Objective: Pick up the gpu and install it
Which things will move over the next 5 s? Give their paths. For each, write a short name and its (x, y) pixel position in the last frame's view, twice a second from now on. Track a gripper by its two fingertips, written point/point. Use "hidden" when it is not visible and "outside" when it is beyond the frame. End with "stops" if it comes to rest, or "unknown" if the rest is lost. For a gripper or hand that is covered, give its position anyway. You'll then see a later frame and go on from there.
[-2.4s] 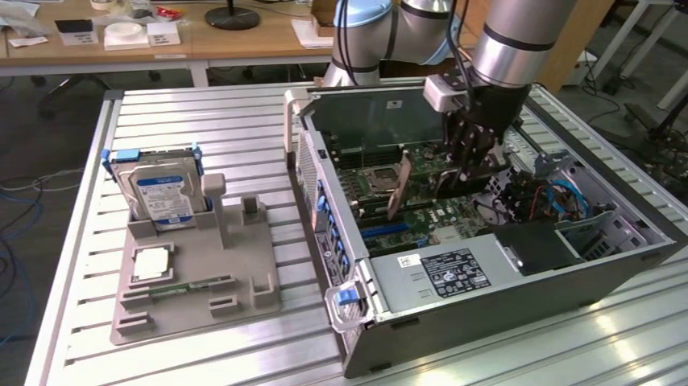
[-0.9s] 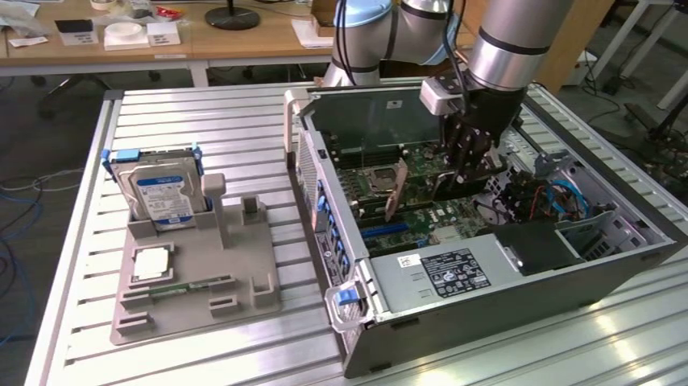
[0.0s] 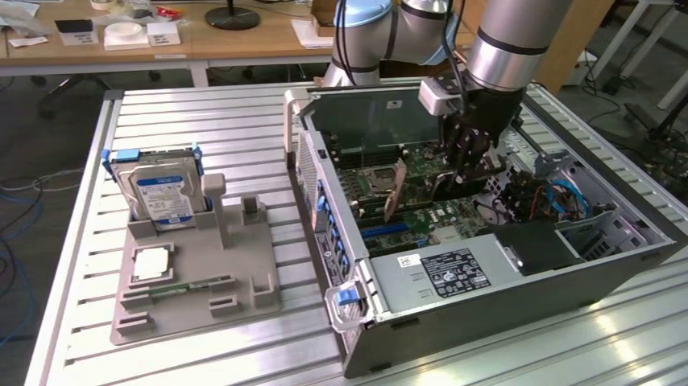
graphics card: (440, 186) (439, 186) (439, 187) (439, 187) (439, 188) (439, 188) (437, 188) (436, 189) (432, 191) (428, 192) (426, 193)
gripper: (447, 181)/(452, 189) (446, 183)/(451, 191) (446, 183)/(451, 191) (446, 183)/(451, 191) (445, 184)/(450, 192) (445, 184)/(450, 192) (444, 184)/(450, 192) (443, 185)/(448, 193) (440, 187)/(446, 195) (435, 190)/(440, 198) (432, 191)/(437, 199)

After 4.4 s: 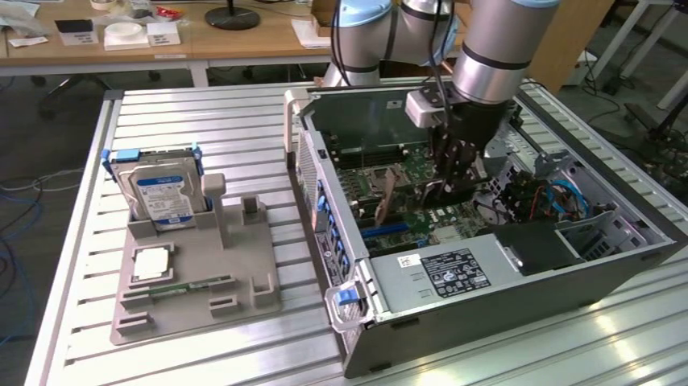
graphics card: (429, 192) (426, 193) (424, 193) (421, 194) (419, 195) (416, 197) (412, 198) (408, 200) (405, 201) (401, 202) (398, 203)
gripper: (436, 189)/(441, 197) (432, 191)/(437, 199) (432, 191)/(436, 199) (430, 191)/(435, 200) (429, 192)/(433, 201) (426, 194)/(430, 203) (422, 196)/(427, 205) (418, 198)/(423, 206) (416, 198)/(421, 207) (412, 199)/(417, 208) (409, 200)/(413, 208)

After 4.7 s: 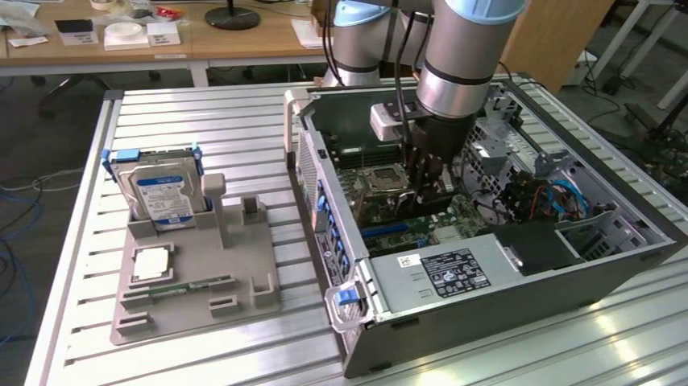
graphics card: (400, 203) (397, 204) (395, 205) (392, 206) (390, 207) (389, 207) stops
gripper: (411, 200)/(415, 208) (408, 200)/(412, 209) (406, 201)/(410, 210) (403, 203)/(408, 211) (402, 203)/(406, 212) (401, 204)/(405, 212) (400, 204)/(404, 212) stops

